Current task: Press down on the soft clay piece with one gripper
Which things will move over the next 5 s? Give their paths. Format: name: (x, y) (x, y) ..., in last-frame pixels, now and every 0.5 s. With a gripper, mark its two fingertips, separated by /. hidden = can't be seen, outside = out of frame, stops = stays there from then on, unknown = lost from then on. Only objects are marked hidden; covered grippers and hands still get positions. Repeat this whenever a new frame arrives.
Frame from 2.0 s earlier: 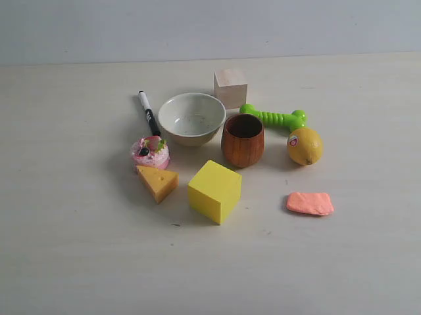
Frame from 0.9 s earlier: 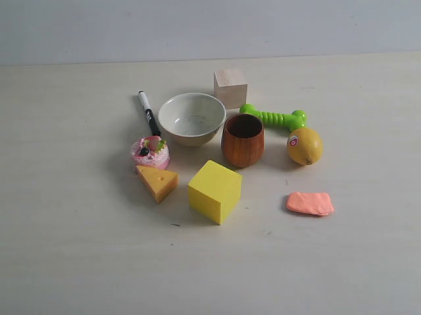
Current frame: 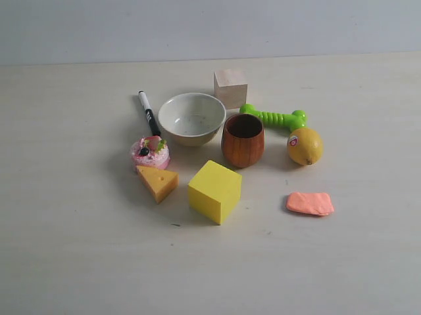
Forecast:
salmon-pink soft clay piece: (310, 203) (310, 203) (310, 203) (310, 203) (310, 203) (310, 203) (310, 203) (309, 203) (308, 203) (302, 198) (296, 192)
robot's right gripper: outside (401, 122)/(401, 122) (357, 126)/(357, 126) (318, 153)/(318, 153) (309, 173)/(309, 173) (314, 208)/(314, 208) (313, 209)/(313, 209) (311, 214)/(311, 214) (308, 218)/(309, 218) (307, 216)/(307, 216) (298, 195)/(298, 195)

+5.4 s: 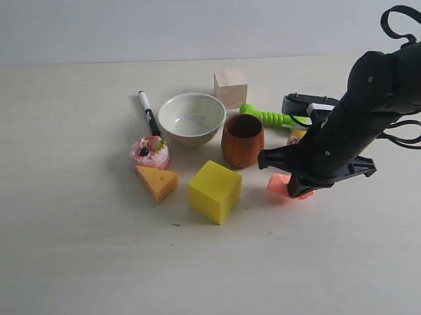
salmon-pink soft clay piece: (291, 186) (290, 193) (289, 196) stops
robot's right gripper: (292, 193)/(292, 193) (292, 203)/(292, 203) (288, 205)/(288, 205) (273, 190)/(287, 192) (280, 138)/(281, 138) (322, 52)/(322, 52) (368, 45)/(368, 46) outside outside outside outside

